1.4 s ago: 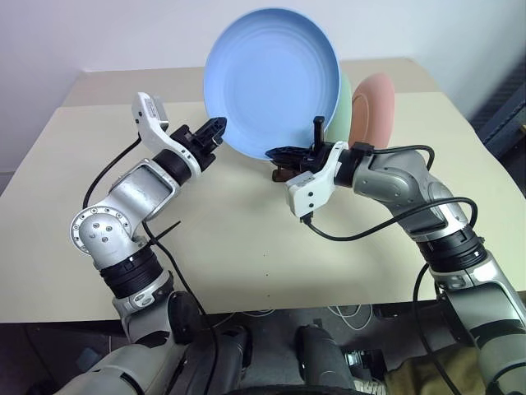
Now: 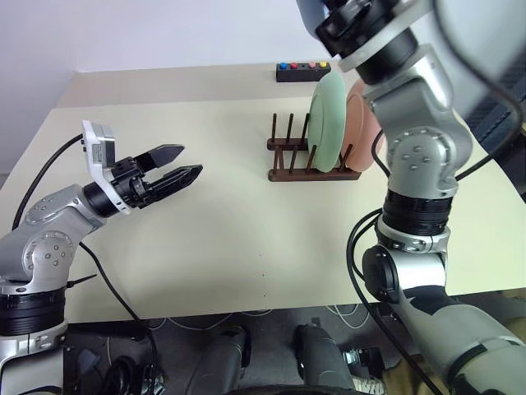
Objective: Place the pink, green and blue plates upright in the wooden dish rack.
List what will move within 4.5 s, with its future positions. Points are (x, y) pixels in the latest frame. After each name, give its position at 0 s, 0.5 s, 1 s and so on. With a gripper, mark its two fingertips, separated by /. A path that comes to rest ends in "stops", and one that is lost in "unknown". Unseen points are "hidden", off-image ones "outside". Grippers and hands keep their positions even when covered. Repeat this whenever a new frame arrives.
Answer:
blue plate: (315, 0) (300, 33) (293, 72) (291, 90) (289, 107) (287, 120) stops
left gripper: (184, 147)/(203, 166) (185, 142)/(204, 166) (184, 139)/(205, 167) (185, 139)/(206, 167) (186, 139)/(208, 166) (187, 139)/(209, 166) (188, 140)/(209, 167) (189, 140)/(210, 167) (191, 141)/(212, 169) (193, 149)/(210, 179)
right gripper: outside outside (302, 37)/(307, 39) (296, 57)/(301, 58) (291, 76)/(296, 77) (277, 86)/(284, 87) (263, 79)/(277, 79) (266, 64)/(299, 61) (301, 56)/(328, 49) (344, 189)/(360, 147)

